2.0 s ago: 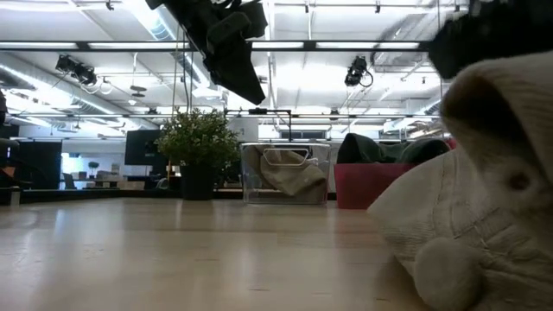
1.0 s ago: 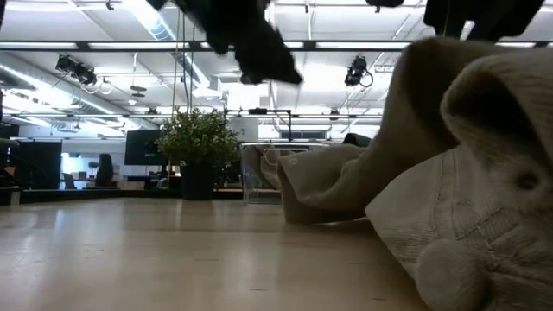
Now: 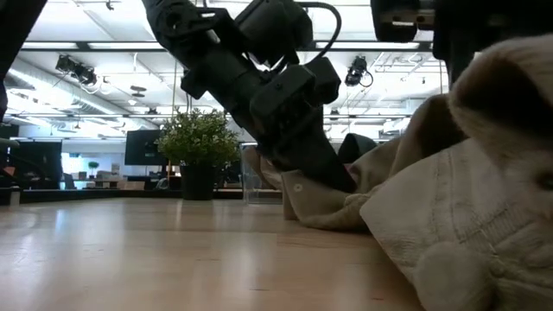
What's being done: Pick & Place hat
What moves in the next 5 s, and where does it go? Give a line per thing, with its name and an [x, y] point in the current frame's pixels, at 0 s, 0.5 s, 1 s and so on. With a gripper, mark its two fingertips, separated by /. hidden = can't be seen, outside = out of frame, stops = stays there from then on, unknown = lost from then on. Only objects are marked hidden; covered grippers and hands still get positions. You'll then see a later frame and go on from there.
tan baseball cap: [383, 171] [363, 168] [298, 102] [281, 109] [296, 154] [294, 165] [294, 162] [290, 165] [286, 168] stops
clear plastic bin: [285, 174] [285, 174] [285, 174] [288, 174] [296, 174] [292, 174] [292, 174] [289, 174] stops
robot's left gripper: [344, 197]/[349, 191] [331, 164]/[332, 164] [264, 63]/[265, 63] [250, 113]/[251, 113] [274, 149]/[276, 149] [269, 155]/[277, 154] [291, 112]/[298, 110] [290, 175]/[292, 175] [289, 145]/[290, 144] [268, 60]/[270, 57] [261, 19]/[263, 8]
robot's right gripper: [461, 110]/[455, 109] [437, 95]/[412, 99] [383, 78]/[358, 84] [386, 82]/[361, 87] [384, 89]/[360, 92] [389, 92]/[365, 96] [388, 92]/[364, 96] [385, 88]/[362, 93] outside/[375, 11] outside outside/[540, 77]

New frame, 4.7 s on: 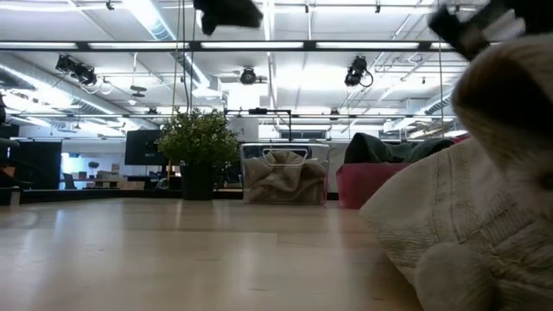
beige baseball cap: [486, 194] [486, 194] [488, 201] [495, 201] [407, 130] [328, 104] [297, 132] [284, 149] [284, 157] [286, 153] [286, 153]
robot's left gripper: [260, 28]/[262, 20] [263, 25]/[265, 15] [264, 31]/[266, 21] [262, 33]/[264, 24] [258, 37]/[260, 29] [256, 39]/[257, 33] [242, 53]/[242, 50] stops
robot's right gripper: outside outside outside outside [406, 74]/[406, 74] [333, 82]/[333, 82] [281, 107]/[281, 107] [288, 147]/[287, 146] [288, 149]/[281, 142] [294, 131]/[288, 118] [297, 112]/[304, 113]

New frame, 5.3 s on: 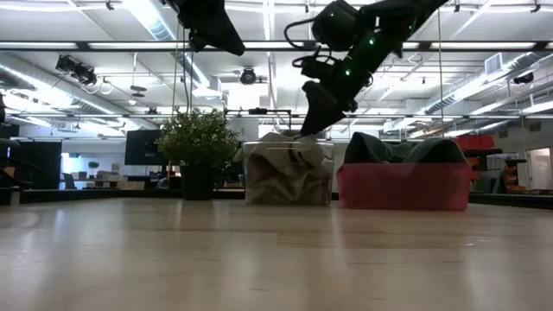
beige baseball cap: [286, 153] [276, 155] [279, 143] [278, 147] [276, 151] stops
robot's left gripper: [242, 54]/[242, 51] [242, 54]/[242, 51] [242, 54]/[242, 51] [242, 54]/[242, 51] [241, 54]/[242, 51] [209, 23]/[209, 22] [163, 36]/[162, 35] [142, 64]/[142, 63] [143, 58]/[142, 57] [145, 68]/[145, 67] [145, 76]/[145, 76]
robot's right gripper: [302, 133]/[310, 133] [299, 146]/[299, 145] [298, 129]/[298, 129] [293, 167]/[293, 166] [298, 157]/[298, 155] [304, 62]/[302, 66] [391, 5]/[384, 12] [422, 28]/[414, 35] [435, 52]/[427, 58] [435, 64]/[430, 67] [433, 91]/[432, 91]

